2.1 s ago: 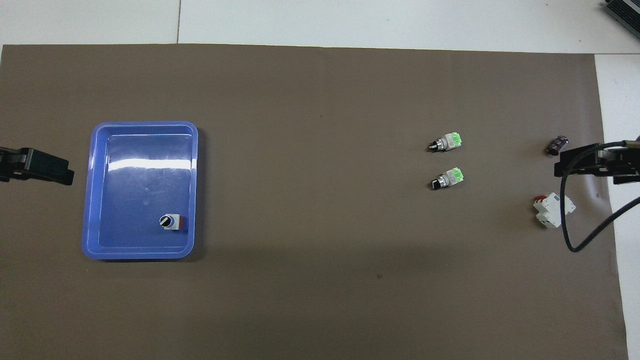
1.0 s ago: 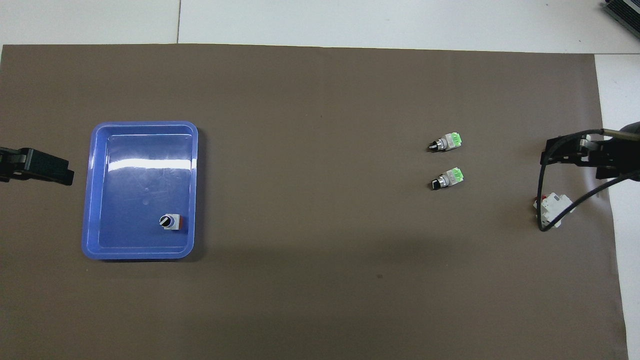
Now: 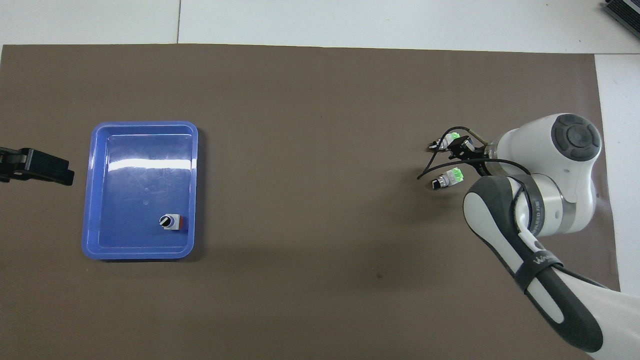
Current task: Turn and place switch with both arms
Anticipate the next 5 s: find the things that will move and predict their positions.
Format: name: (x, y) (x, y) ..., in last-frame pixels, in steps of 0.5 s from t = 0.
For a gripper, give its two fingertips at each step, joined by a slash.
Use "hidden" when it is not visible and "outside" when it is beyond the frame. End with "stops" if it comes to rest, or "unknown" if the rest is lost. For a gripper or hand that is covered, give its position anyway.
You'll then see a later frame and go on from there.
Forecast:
green and white rotary switch: (448, 179) (448, 179) (452, 187) (434, 181) (382, 171) (317, 173) (270, 174) (254, 172) (249, 173) (243, 175) (242, 175)
robot's left gripper: (66, 178)/(7, 175) (67, 178)/(7, 175) (70, 178)/(11, 175) (73, 179)/(14, 175) (108, 180)/(52, 173) (149, 179)/(108, 174) (195, 182)/(174, 173) (208, 182)/(196, 175) (222, 170)/(210, 164) (228, 169)/(216, 163) (226, 168)/(223, 166)
robot's right gripper: (477, 183)/(451, 158) (467, 196)/(449, 168) (456, 192)/(447, 179) (442, 189)/(435, 175) (378, 179)/(374, 161) (305, 192)/(303, 171) (263, 190)/(264, 168) (252, 187)/(254, 165) (247, 188)/(249, 165) (241, 190)/(243, 168) (241, 190)/(243, 168)

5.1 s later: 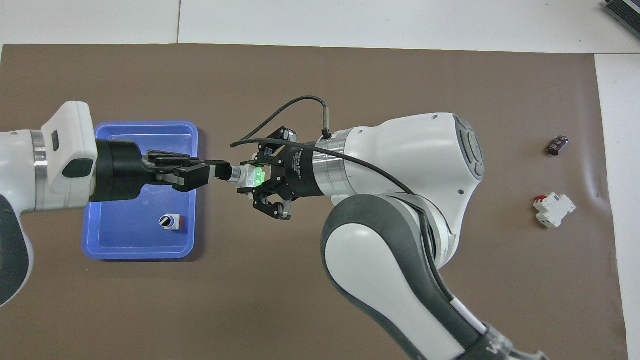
green and white rotary switch: (242, 175) (244, 175) (247, 179) (247, 186) (246, 195) (249, 203) (227, 207) (173, 214) (135, 218) (131, 215) (141, 213)
robot's left gripper: (226, 168)/(223, 166) (226, 167)/(223, 168) (226, 171)/(223, 175) (223, 179)/(220, 184) (224, 188)/(221, 194) (232, 204)/(229, 209) (221, 210)/(217, 214) (159, 216)/(154, 218) (112, 229)/(107, 229) (119, 213)/(115, 212) (132, 214)/(124, 212)
robot's right gripper: (241, 190)/(243, 168) (242, 190)/(244, 167) (244, 195)/(246, 171) (242, 202)/(243, 178) (243, 210)/(244, 187) (247, 216)/(249, 175) (262, 211)/(262, 157) (327, 194)/(312, 145) (426, 164)/(393, 133) (547, 156)/(501, 141) (638, 168)/(581, 159)

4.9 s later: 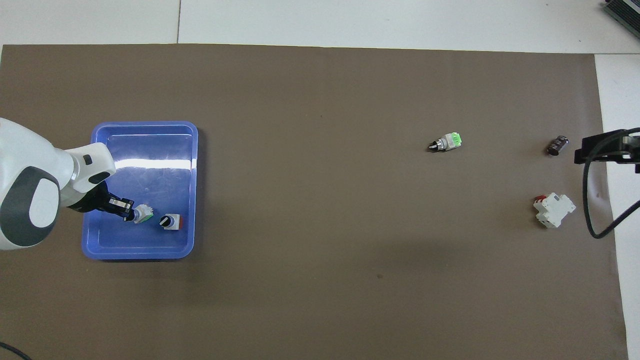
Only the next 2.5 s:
robot's left gripper: (130, 213)/(125, 212) (139, 199)/(106, 191) (109, 174)/(64, 161) (64, 161)/(8, 152) (60, 165)/(5, 157) (58, 176)/(3, 171)
robot's right gripper: (637, 167)/(580, 158) (624, 169)/(568, 162) stops

